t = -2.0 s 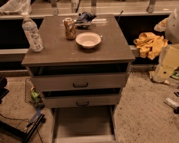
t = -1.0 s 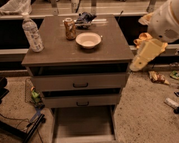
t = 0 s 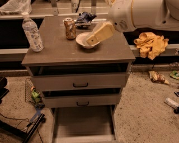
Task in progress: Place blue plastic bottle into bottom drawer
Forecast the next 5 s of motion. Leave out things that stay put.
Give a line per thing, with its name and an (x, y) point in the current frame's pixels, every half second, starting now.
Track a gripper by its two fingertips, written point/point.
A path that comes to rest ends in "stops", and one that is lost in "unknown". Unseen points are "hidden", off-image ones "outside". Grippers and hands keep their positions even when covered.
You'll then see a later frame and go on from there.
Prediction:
clear plastic bottle with white cap: (32, 33) (32, 33) (32, 33) (32, 33) (32, 33) (32, 33) (32, 33) (31, 33) (30, 31) (31, 25) (23, 43)
robot gripper with yellow fingers: (85, 43)/(89, 37) (81, 41)/(85, 34) (64, 39)/(69, 33) (48, 39)/(53, 32) (32, 41)/(39, 32) (24, 39)/(31, 30) (25, 34)/(28, 29) (23, 34)/(27, 28) (23, 33)/(27, 27) (23, 28)/(28, 20) (13, 48)/(19, 36)

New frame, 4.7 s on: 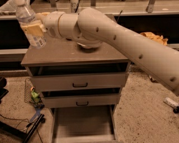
clear plastic bottle with white cap: (30, 25) (20, 52) (41, 76) (75, 92) (90, 94) (95, 97) (94, 103) (91, 103) (84, 107) (76, 113) (71, 120)
robot gripper with yellow fingers: (22, 27)/(26, 19) (9, 58)/(15, 45) (32, 83)/(38, 69) (69, 96)/(73, 85) (85, 97)/(89, 87) (92, 101)/(94, 90) (92, 107)/(93, 96) (89, 108)/(91, 97) (82, 112)/(83, 101) (76, 118)/(76, 107) (71, 125)/(70, 114)

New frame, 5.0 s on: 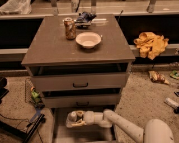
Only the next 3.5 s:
clear plastic bottle with white cap: (71, 120) (69, 124) (69, 126) (69, 128) stops
robot gripper with yellow fingers: (71, 125)/(70, 114) (69, 128)/(68, 118) (68, 131)/(67, 120) (68, 132)/(67, 122) stops

